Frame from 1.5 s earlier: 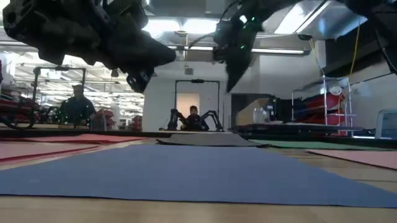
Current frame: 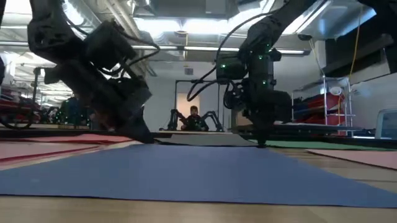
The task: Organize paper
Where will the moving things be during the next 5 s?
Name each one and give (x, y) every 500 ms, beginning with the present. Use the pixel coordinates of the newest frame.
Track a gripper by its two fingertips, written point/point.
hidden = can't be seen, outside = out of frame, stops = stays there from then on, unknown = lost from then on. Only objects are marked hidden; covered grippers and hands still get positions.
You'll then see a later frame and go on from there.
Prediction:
blue paper sheet: (198, 172) (198, 172) (198, 172) (198, 172) (198, 172) (201, 171) (206, 167) (210, 165) (212, 168) (216, 175) (212, 183)
left gripper: (153, 142)/(150, 143) (154, 142)/(151, 143) (155, 142)/(152, 143) (156, 142)/(152, 143) (156, 142)/(153, 143) (156, 142)/(152, 143) (156, 142)/(152, 144) (156, 142)/(152, 144) (156, 143)/(152, 144) (156, 137)/(153, 139) (148, 120)/(145, 124)
right gripper: (260, 147)/(264, 147) (257, 145)/(261, 145) (255, 143)/(258, 143) (254, 144)/(258, 144) (255, 147)/(260, 147) (254, 147)/(259, 147) (252, 146)/(257, 146) (252, 141)/(256, 141) (255, 137)/(259, 137) (260, 144)/(264, 144) (260, 147)/(265, 147)

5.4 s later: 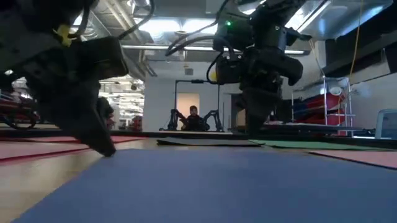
blue paper sheet: (212, 183) (208, 181) (205, 178) (205, 183) (207, 183) (207, 183) (207, 183) (207, 183) (207, 183) (222, 181) (212, 182)
left gripper: (115, 152)/(110, 156) (113, 148)/(108, 151) (111, 144)/(106, 146) (116, 147)/(111, 150) (110, 144)/(105, 147) (102, 146)/(97, 149) (123, 144)/(119, 147) (135, 143)/(130, 146) (125, 145)/(120, 148) (134, 148)/(129, 151) (134, 128)/(130, 131)
right gripper: (249, 136)/(254, 136) (257, 145)/(262, 145) (264, 153)/(270, 153) (278, 141)/(284, 141) (273, 118)/(280, 118) (292, 139)/(301, 139) (292, 140)/(301, 140) (291, 139)/(300, 139) (299, 141)/(307, 141) (376, 145)/(379, 145) (396, 162)/(396, 161)

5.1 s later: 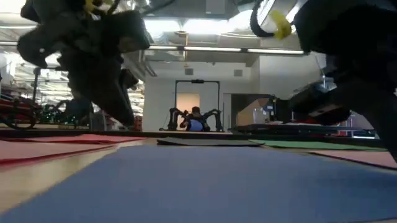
blue paper sheet: (208, 182) (206, 182) (206, 182) (206, 182) (204, 182) (202, 182) stops
left gripper: (134, 123)/(130, 126) (128, 125)/(124, 128) (137, 121)/(132, 125) (132, 120)/(127, 124) (131, 120)/(125, 124) (129, 121)/(123, 124) (128, 121)/(123, 125) (128, 120)/(122, 125) (127, 120)/(122, 125) (127, 120)/(122, 125) (126, 117)/(120, 121)
right gripper: (396, 166)/(396, 165) (312, 136)/(320, 135) (243, 134)/(248, 134) (241, 141)/(245, 141) (249, 144)/(253, 144) (257, 148)/(261, 148) (261, 150)/(265, 150) (263, 150)/(267, 150) (265, 150)/(269, 150) (262, 147)/(267, 147) (290, 133)/(295, 133)

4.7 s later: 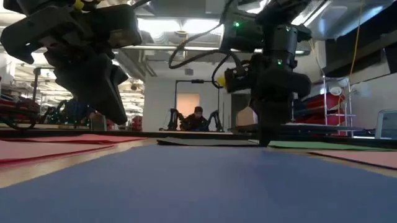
pink paper sheet: (368, 157) (368, 157) (368, 157) (368, 157) (368, 157) (368, 157) (368, 156) (367, 152) (359, 138) (345, 110) (337, 91)
left gripper: (127, 120)/(122, 125) (125, 114)/(119, 119) (122, 108)/(116, 113) (122, 105)/(116, 110) (119, 108)/(113, 113) (117, 111)/(110, 115) (116, 112)/(109, 117) (119, 107)/(114, 112) (149, 90)/(145, 95) (208, 68)/(205, 74) (237, 55)/(234, 63)
right gripper: (261, 146)/(266, 146) (308, 125)/(314, 125) (356, 104)/(362, 104) (345, 120)/(355, 121) (327, 143)/(342, 144) (324, 147)/(339, 148) (329, 153)/(339, 154) (333, 150)/(338, 151) (318, 130)/(322, 130) (285, 92)/(289, 92) (270, 65)/(274, 65)

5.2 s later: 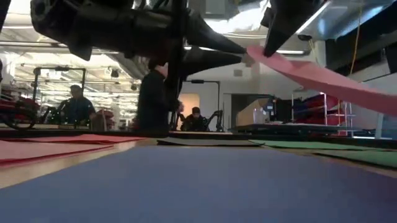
pink paper sheet: (334, 84) (338, 82) (313, 135) (295, 121) (287, 111) (277, 113) (257, 123) (237, 128) (230, 133) (189, 133) (104, 132)
left gripper: (246, 51)/(242, 60) (250, 43)/(244, 61) (242, 66)/(241, 69) (235, 46)/(233, 50) (228, 47)/(226, 51) (222, 52)/(220, 56) (219, 52)/(217, 57) (218, 49)/(216, 54) (218, 47)/(215, 53) (191, 39)/(188, 44) (118, 57)/(115, 61)
right gripper: (265, 56)/(269, 56) (255, 51)/(259, 51) (248, 47)/(252, 48) (238, 21)/(242, 23) (238, 8)/(242, 10) (239, 2)/(244, 4) outside (269, 34)/(273, 35) (266, 33)/(271, 35) (267, 37)/(272, 38) (271, 39)/(275, 40)

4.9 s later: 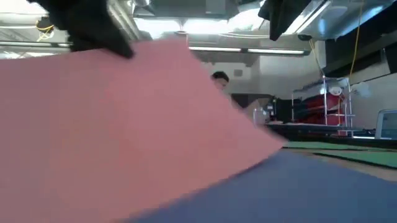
pink paper sheet: (112, 131) (76, 135) (59, 132) (42, 129) (33, 133) (25, 136) (21, 137) (19, 139) (21, 143) (29, 148) (34, 150)
left gripper: (133, 53)/(130, 58) (59, 70)/(55, 74) outside outside outside outside outside outside outside outside outside

